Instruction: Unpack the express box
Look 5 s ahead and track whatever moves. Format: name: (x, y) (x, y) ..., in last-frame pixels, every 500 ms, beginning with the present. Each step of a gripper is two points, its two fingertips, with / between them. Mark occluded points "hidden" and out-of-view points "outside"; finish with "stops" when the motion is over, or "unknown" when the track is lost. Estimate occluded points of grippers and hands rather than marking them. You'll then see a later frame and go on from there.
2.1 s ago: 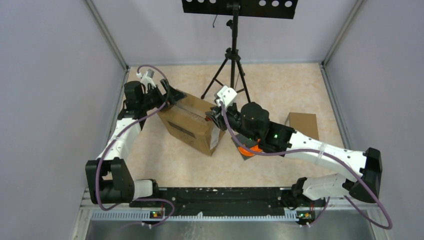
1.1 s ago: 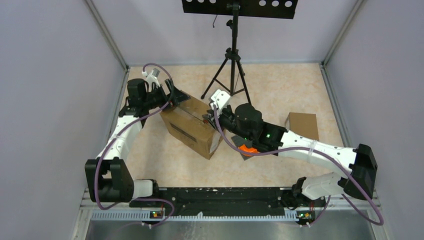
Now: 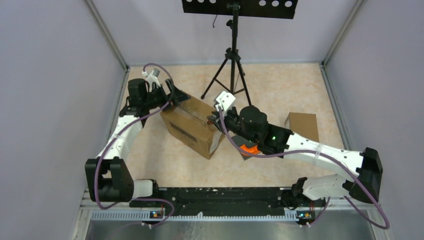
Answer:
large taped cardboard box: (193, 125) (193, 125) (193, 125) (193, 125) (193, 125) (193, 123) (195, 123) (195, 123) (194, 123) (194, 123) (194, 115)
red box cutter: (213, 122) (217, 123) (217, 124) (219, 125) (223, 126) (235, 130) hidden (237, 125) stops
robot's left gripper: (179, 102)/(190, 97) (179, 103)/(189, 96) (179, 103)/(189, 96) (179, 103)/(189, 96) (179, 103)/(189, 96) (178, 100)/(189, 93) (161, 97)/(176, 89) (158, 109)/(172, 103) (163, 109)/(175, 105) (165, 103)/(176, 99) (167, 100)/(173, 98)
robot's right gripper: (209, 115)/(211, 112) (213, 116)/(215, 114) (215, 118)/(217, 116) (217, 118)/(219, 115) (221, 119)/(223, 116) (232, 123)/(235, 121) (236, 118)/(239, 116) (236, 116)/(238, 115) (233, 117)/(236, 116) stops

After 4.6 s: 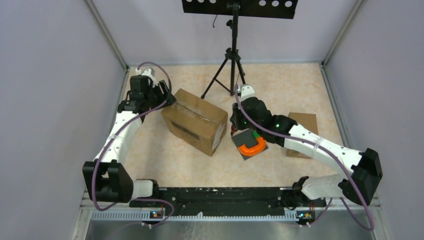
large taped cardboard box: (195, 122) (193, 112) (192, 104) (191, 105) (190, 105) (192, 112) (194, 117) (196, 120) (197, 122) stops
red box cutter: (233, 127) (236, 126) (240, 124) (236, 113) (231, 106) (225, 98) hidden hidden hidden hidden hidden
robot's left gripper: (165, 103)/(175, 99) (168, 99)/(171, 97) (160, 98)/(161, 98) (160, 100)/(162, 99) (157, 104)/(161, 102) (156, 120)/(162, 117) (178, 144)/(184, 141) (178, 147)/(187, 142) (153, 112)/(166, 105) (176, 100)/(189, 98) (186, 112)/(194, 109)
robot's right gripper: (233, 118)/(235, 117) (233, 117)/(236, 117) (242, 114)/(244, 114) (241, 104)/(243, 104) (234, 98)/(236, 99) (230, 92)/(232, 92) (217, 89)/(219, 89) (216, 95)/(218, 94) (214, 96)/(216, 94) (209, 92)/(211, 90) (208, 94)/(210, 93)

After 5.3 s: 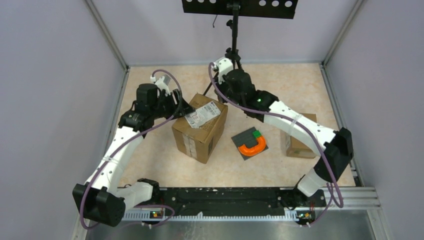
red box cutter: hidden (210, 108) (199, 126) (194, 131) stops
robot's right gripper: (216, 90)/(219, 88) (212, 91)/(214, 88) (195, 120)/(196, 117) (189, 126)/(190, 123) (187, 123)/(188, 120) stops

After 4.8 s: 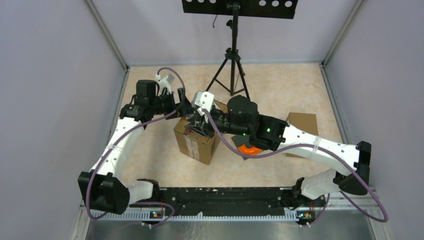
red box cutter: (191, 131) (193, 132) (194, 133) (197, 132) (196, 131) (196, 131) (197, 130) (198, 127) (201, 124) (204, 123) (205, 125)
robot's left gripper: (185, 114)/(198, 111) (185, 114)/(198, 111) (185, 114)/(197, 111) (183, 110)/(196, 108) (182, 100)/(195, 98) (198, 95)/(209, 95) (198, 103)/(207, 104) stops
robot's right gripper: (186, 124)/(187, 121) (187, 124)/(188, 121) (189, 125)/(191, 123) (194, 124)/(195, 121) (189, 124)/(191, 121) (189, 124)/(190, 122) (190, 121)/(191, 118) (191, 120)/(193, 118) (198, 111)/(199, 108) (199, 114)/(201, 112) (200, 116)/(202, 113)

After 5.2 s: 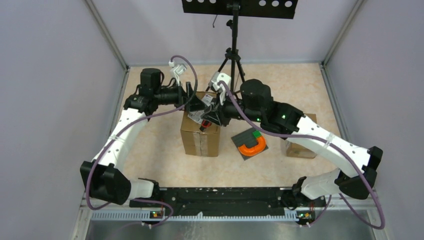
robot's right gripper: (202, 114)/(204, 112) (208, 111)/(209, 109) (209, 109)/(210, 108) (208, 109)/(209, 108) (205, 112)/(206, 110) (206, 109)/(207, 108) (208, 109)/(209, 107) (210, 113)/(211, 111) (210, 103)/(211, 101) stops

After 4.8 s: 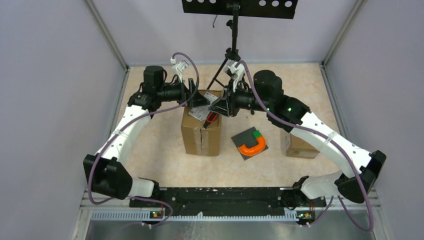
red box cutter: (211, 119) (211, 117) (211, 118) (211, 121) (211, 123) (210, 126) (206, 129) (202, 130) (199, 130) (199, 131) (209, 122)
robot's right gripper: (210, 106)/(211, 104) (211, 105)/(212, 103) (211, 106)/(212, 104) (211, 107)/(212, 105) (210, 111)/(212, 109) (209, 116)/(211, 114) (199, 122)/(200, 120) (196, 124)/(197, 121) (194, 120)/(195, 117) (193, 125)/(194, 122) (200, 115)/(202, 112)

